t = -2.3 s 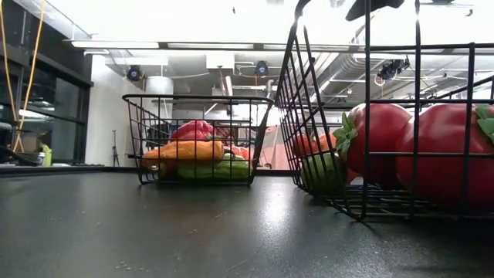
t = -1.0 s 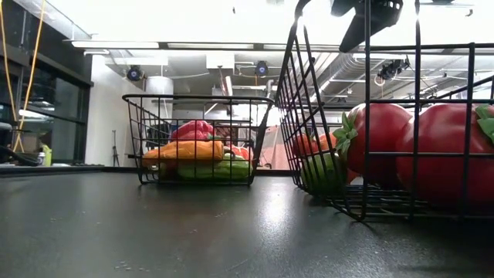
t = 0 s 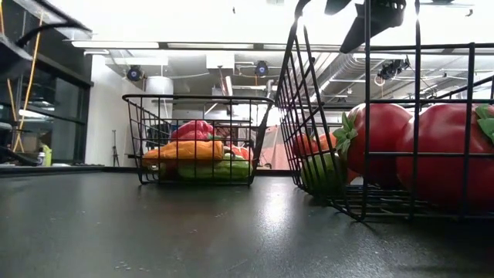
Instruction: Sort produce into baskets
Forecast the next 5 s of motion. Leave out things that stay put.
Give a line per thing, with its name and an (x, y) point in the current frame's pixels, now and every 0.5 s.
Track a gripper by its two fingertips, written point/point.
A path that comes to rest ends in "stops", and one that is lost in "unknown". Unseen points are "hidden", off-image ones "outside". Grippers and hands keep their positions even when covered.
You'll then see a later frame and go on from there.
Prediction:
off-white mushroom: hidden hidden hidden hidden hidden (151, 36) (157, 145) stops
left gripper: outside outside outside outside outside (155, 29)/(169, 5) (191, 45)/(201, 19) (164, 29)/(165, 22) (147, 36)/(148, 30) (130, 42)/(131, 37) (124, 46)/(124, 41)
right gripper: (341, 52)/(326, 13) (341, 52)/(322, 12) (340, 51)/(320, 12) (340, 51)/(320, 12) (338, 49)/(322, 17) (331, 42)/(333, 38) (359, 42)/(357, 38) (472, 46)/(467, 45) outside outside outside

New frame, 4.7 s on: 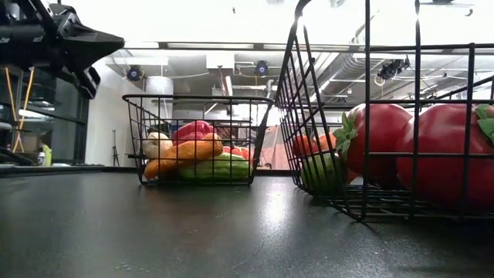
left gripper: (123, 45)/(124, 40) (124, 46)/(124, 41) (124, 48)/(124, 43) (124, 49)/(123, 43) (124, 49)/(123, 43) (124, 49)/(123, 43) (122, 44)/(121, 39) (120, 40)/(119, 35) (120, 44)/(120, 40) (114, 55)/(114, 50) (113, 58)/(113, 54)
right gripper: outside outside outside (413, 18)/(413, 13) (399, 21)/(400, 17) (386, 69)/(386, 65) (382, 75)/(382, 71) stops

